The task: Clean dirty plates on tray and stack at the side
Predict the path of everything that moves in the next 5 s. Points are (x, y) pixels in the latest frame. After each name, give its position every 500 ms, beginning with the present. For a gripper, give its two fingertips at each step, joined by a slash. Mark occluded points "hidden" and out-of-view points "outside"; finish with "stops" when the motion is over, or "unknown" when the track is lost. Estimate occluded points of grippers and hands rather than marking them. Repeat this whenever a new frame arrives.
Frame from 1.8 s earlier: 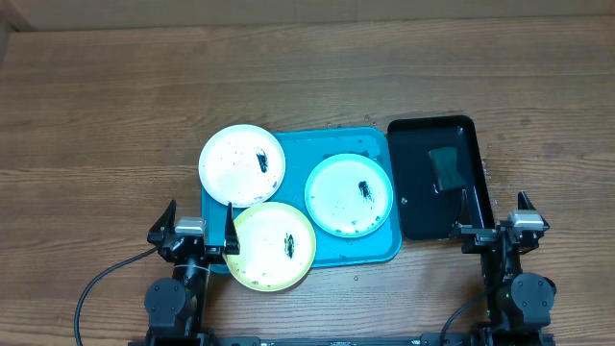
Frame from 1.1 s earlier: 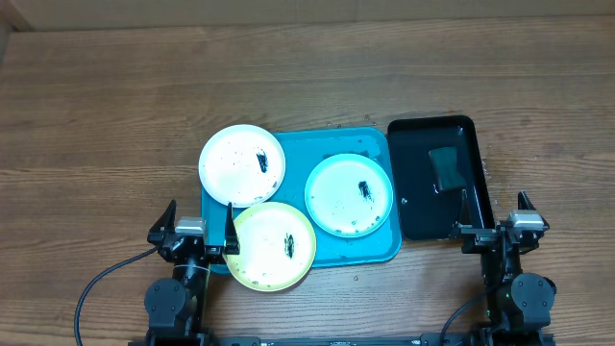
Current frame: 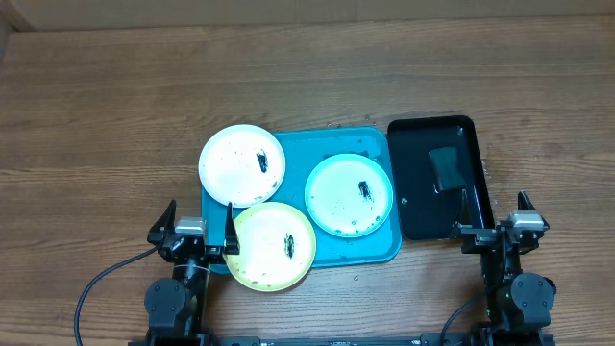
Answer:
robot's left gripper: (176, 202)/(228, 204) (176, 202)/(228, 204) (176, 202)/(228, 204) (176, 202)/(228, 204) (176, 202)/(228, 204) (176, 202)/(228, 204) (183, 213)/(230, 209) (161, 213)/(216, 209) (197, 198)/(246, 187) (260, 189)/(269, 189) (287, 194)/(301, 195)
robot's right gripper: (464, 193)/(519, 194) (464, 193)/(519, 194) (464, 193)/(519, 194) (464, 193)/(519, 194) (464, 193)/(519, 194) (464, 193)/(519, 194) (464, 193)/(519, 194) (464, 193)/(519, 194) (464, 193)/(519, 194) (432, 204)/(482, 189) (435, 196)/(482, 183)

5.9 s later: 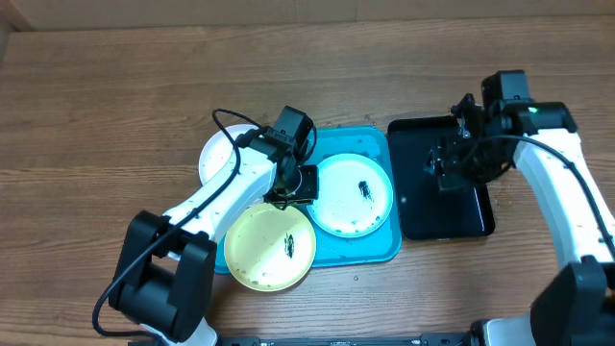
dark green sponge: (446, 168) (446, 168) (445, 174) (444, 182) stops
robot's right gripper: (426, 167)/(458, 170) (434, 168)/(466, 169) (436, 174)/(462, 175) (427, 184)/(456, 185) (433, 171)/(451, 172) (436, 173)/(448, 174) (427, 167)/(453, 170) (426, 169)/(453, 171) (431, 177)/(451, 179) (439, 181)/(440, 182) (440, 182)/(440, 182)

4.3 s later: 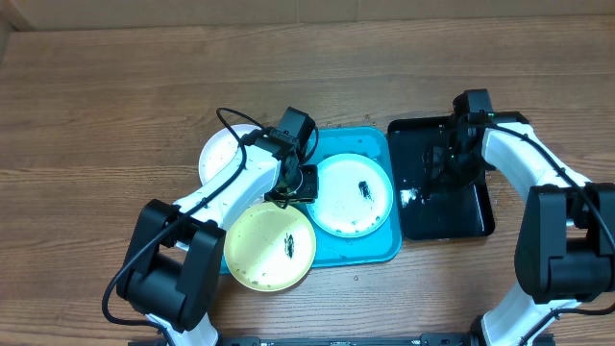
light blue plate: (349, 195) (349, 195) (347, 195) (347, 193) (348, 192) (350, 192) (348, 193) (347, 190) (340, 184) (334, 178) (338, 178)
dark green sponge: (441, 183) (441, 184) (441, 184) (442, 178) (443, 174) (443, 173) (443, 174) (443, 174) (444, 175) (446, 177) (433, 171)
robot's left gripper: (297, 198)/(311, 197) (298, 194)/(307, 194) (300, 195)/(305, 194) (303, 188)/(305, 188) (304, 193)/(308, 193) (304, 192)/(306, 192) (303, 188)/(304, 188) (300, 186)/(304, 186) (301, 188)/(301, 188) (292, 181)/(292, 181) (296, 180)/(296, 180)
robot's right gripper: (438, 181)/(442, 182) (440, 182)/(440, 182) (440, 182)/(440, 182) (442, 168)/(442, 168) (442, 168)/(442, 168) (442, 167)/(442, 167) (442, 169)/(442, 169) (442, 169)/(442, 169) (443, 167)/(444, 167) (444, 170)/(444, 170) (439, 169)/(439, 169)

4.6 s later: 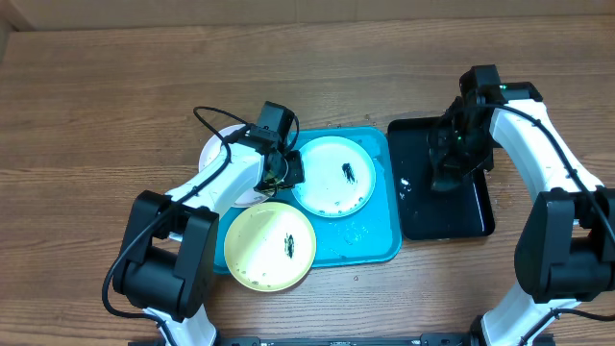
light blue plate: (332, 177) (339, 178) (346, 180) (350, 181) stops
dark green sponge: (446, 177) (430, 169) (415, 161) (396, 162) (373, 176) (376, 183) (365, 184) (352, 186) (357, 182) (389, 171) (420, 161)
robot's left gripper: (291, 180)/(291, 180) (297, 180)/(297, 180) (303, 180)/(303, 180) (308, 182)/(308, 182) stops
robot's right gripper: (444, 171)/(444, 171) (439, 169)/(439, 169) (442, 156)/(442, 156) (381, 153)/(381, 153) (375, 163)/(375, 163) (376, 176)/(376, 176) (373, 179)/(373, 179) (350, 182)/(350, 182) (327, 186)/(327, 186) (396, 151)/(396, 151) (430, 159)/(430, 159)

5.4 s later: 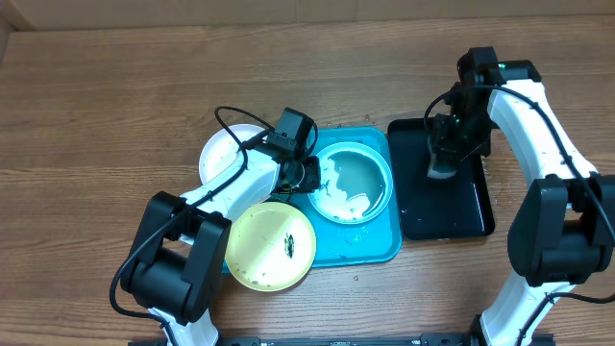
light blue plate: (351, 183) (351, 183) (351, 183) (351, 183) (348, 178) (347, 163) (352, 141) (365, 120) (380, 116) (400, 118) (428, 112)
dark green sponge: (441, 165) (447, 164) (453, 171) stops
robot's left gripper: (304, 183)/(312, 183) (306, 183)/(310, 183) (307, 184)/(311, 184) (303, 183)/(314, 182) (310, 179)/(310, 179) (304, 169)/(305, 169) (311, 147)/(311, 147) (320, 120)/(320, 120) (331, 107)/(332, 107) (358, 110)/(358, 110) (385, 109)/(385, 109)
robot's right gripper: (441, 159)/(441, 159) (447, 158)/(447, 158) (451, 167)/(451, 167) (440, 141)/(483, 142) (501, 124)/(547, 141) stops

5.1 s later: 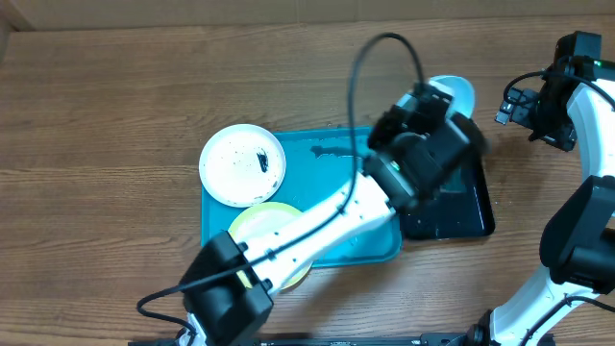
light blue plate: (434, 111) (438, 104) (440, 97) (445, 110) (447, 123) (417, 120) (339, 94) (203, 99) (118, 133) (125, 143) (131, 147)
robot's left gripper: (395, 108)/(395, 108) (409, 98)/(409, 98) (414, 87)/(414, 87) (424, 106)/(424, 106) (430, 120)/(430, 120) (385, 114)/(385, 114) (303, 92)/(304, 92) (145, 114)/(145, 114) (84, 165)/(84, 165) (102, 184)/(117, 162) (131, 128)/(154, 106)

